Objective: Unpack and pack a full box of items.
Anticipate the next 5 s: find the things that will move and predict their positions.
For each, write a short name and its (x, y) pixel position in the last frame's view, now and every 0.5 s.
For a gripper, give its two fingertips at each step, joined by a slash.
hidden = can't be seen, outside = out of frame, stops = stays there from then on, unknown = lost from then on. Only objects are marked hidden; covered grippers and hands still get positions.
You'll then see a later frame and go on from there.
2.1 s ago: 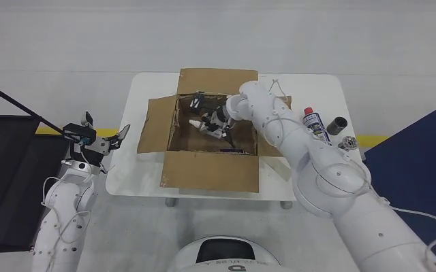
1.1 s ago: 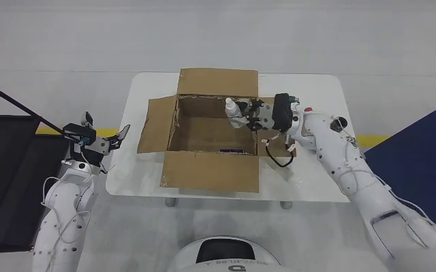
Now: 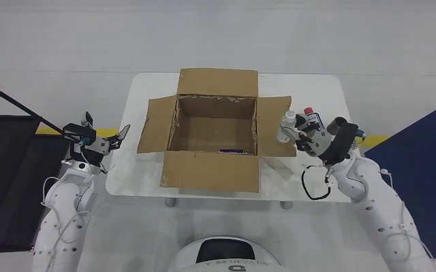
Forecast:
small white bottle: (286, 127) (293, 135) (301, 144) (306, 151) (304, 154) stops
robot's right gripper: (285, 122)/(289, 116) (319, 131)/(322, 127) (312, 136)/(314, 132) (305, 146)/(308, 143) (300, 145)/(304, 143) (296, 148)/(301, 144) (291, 152)/(311, 137) (312, 138)/(338, 120) (320, 134)/(342, 114) (291, 121)/(309, 93) (282, 119)/(300, 91)

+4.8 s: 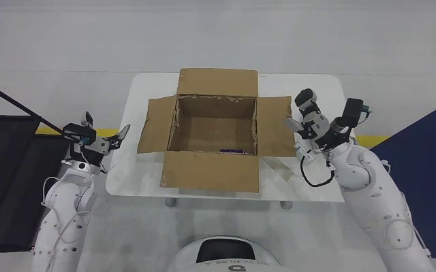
small blue spray can: (234, 152) (234, 152) (234, 152) (234, 152) (234, 152) (234, 152) (234, 153) (233, 155) (233, 158) (232, 161) (232, 162)
robot's right gripper: (282, 119)/(300, 91) (249, 130)/(261, 94) (229, 132)/(237, 96) (219, 133)/(231, 104) (217, 134)/(232, 108) (216, 136)/(231, 110) (216, 135)/(233, 108) (204, 148)/(221, 118) (200, 163)/(209, 130) (203, 157)/(213, 125) (213, 152)/(227, 121)

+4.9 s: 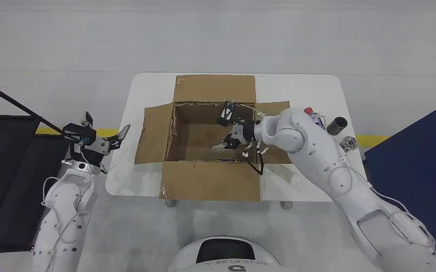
robot's right gripper: (212, 150)/(225, 118) (212, 165)/(220, 132) (214, 165)/(223, 133) (208, 161)/(218, 130) (208, 161)/(218, 130) (208, 161)/(218, 130) (213, 167)/(218, 134) (218, 171)/(225, 140) (218, 169)/(231, 140) (218, 161)/(225, 148) (211, 162)/(226, 136)

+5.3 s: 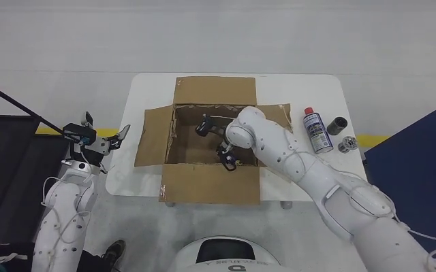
small blue spray can: (228, 157) (230, 156) (225, 154) (214, 139) (223, 128) (232, 124) (270, 137) (307, 150) (336, 162) (334, 164) (332, 165)
robot's right gripper: (214, 159)/(232, 132) (226, 164)/(237, 148) (223, 155)/(227, 149) (210, 138)/(214, 131) (220, 126)/(225, 119) (231, 121)/(235, 114) (291, 118)/(293, 112) (341, 136)/(340, 133) (341, 158)/(340, 158) (338, 158)/(338, 160) (334, 159)/(335, 161)

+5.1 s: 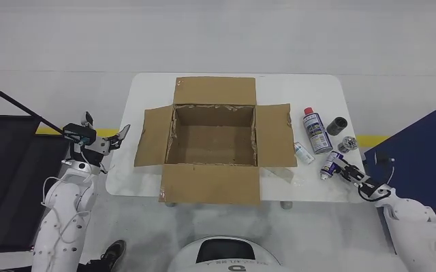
small blue spray can: (331, 165) (326, 166) (322, 167) (325, 167) (330, 168) (331, 169) (328, 168) (328, 168) (330, 167) (332, 165) (339, 165)
robot's right gripper: (334, 160)/(335, 162) (333, 160)/(336, 165) (337, 159)/(339, 164) (354, 159)/(354, 162) (354, 159)/(354, 162) (338, 161)/(354, 162) (327, 162)/(352, 163) (318, 166)/(345, 166) (325, 164)/(343, 164) (329, 163)/(341, 163) (336, 164)/(347, 164)

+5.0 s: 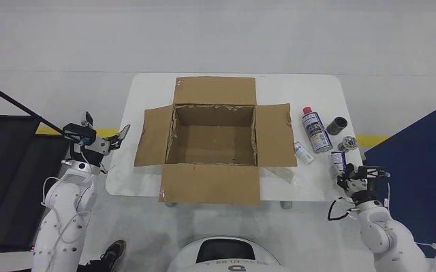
small blue spray can: (339, 165) (343, 159) (340, 157) (314, 152) (261, 146) (239, 148) (225, 153) (216, 155) stops
robot's right gripper: (336, 164)/(347, 164) (344, 158)/(347, 158) (343, 157)/(344, 157) (312, 151)/(314, 148) (261, 146)/(266, 143) (222, 139)/(230, 138) (221, 135)/(232, 134) (237, 144)/(257, 135) (317, 151)/(316, 144) (319, 150)/(319, 144) (355, 136)/(377, 155)

